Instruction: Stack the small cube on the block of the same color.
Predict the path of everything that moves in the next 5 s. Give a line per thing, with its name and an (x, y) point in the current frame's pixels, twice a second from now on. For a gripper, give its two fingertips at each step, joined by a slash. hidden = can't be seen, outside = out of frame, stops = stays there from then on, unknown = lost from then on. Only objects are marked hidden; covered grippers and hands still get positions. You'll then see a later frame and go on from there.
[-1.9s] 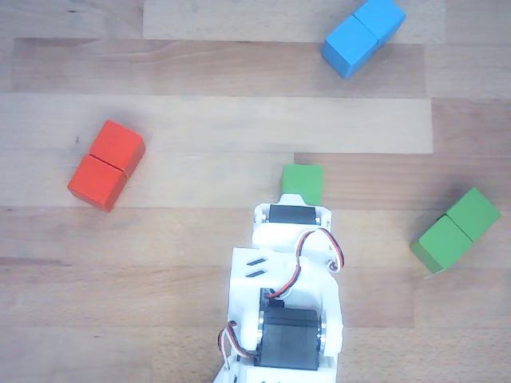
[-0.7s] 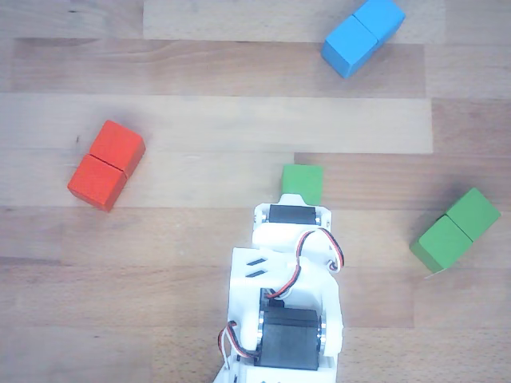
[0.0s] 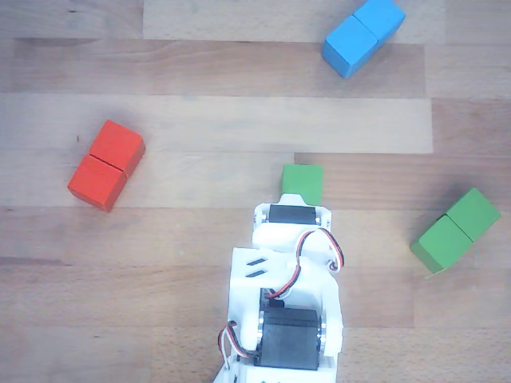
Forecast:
white robot gripper: (291, 201)/(291, 212) (291, 201)/(291, 212) (293, 190)/(292, 202) (298, 168)/(297, 181) (300, 173)/(300, 193) (306, 156)/(303, 202) (308, 147)/(304, 213) (308, 152)/(304, 220) (307, 156)/(303, 217) (306, 161)/(303, 212) (306, 165)/(303, 208)

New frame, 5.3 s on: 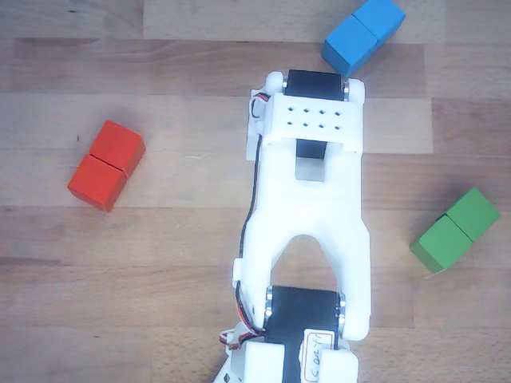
white robot gripper: (306, 168)/(303, 207) (315, 160)/(311, 201) (362, 142)/(352, 182) (458, 139)/(433, 175) (505, 175)/(472, 208) (502, 189)/(466, 221) (503, 187)/(464, 223) (505, 181)/(461, 221) (505, 158)/(454, 208) (400, 75)/(378, 153) (315, 48)/(311, 134)

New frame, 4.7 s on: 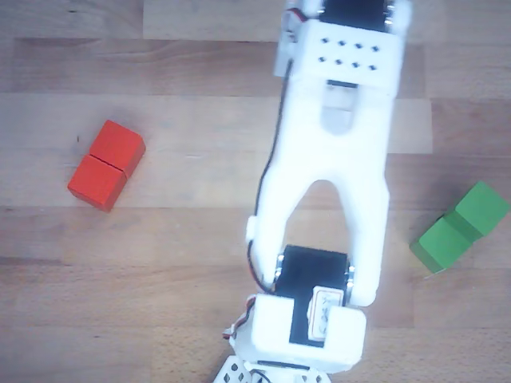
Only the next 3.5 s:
white robot gripper: (347, 41)/(338, 133) (294, 52)/(294, 135) (293, 101)/(290, 179) (290, 151)/(288, 208) (288, 195)/(288, 212) (293, 197)/(292, 212) (299, 199)/(297, 212) (302, 200)/(300, 212)

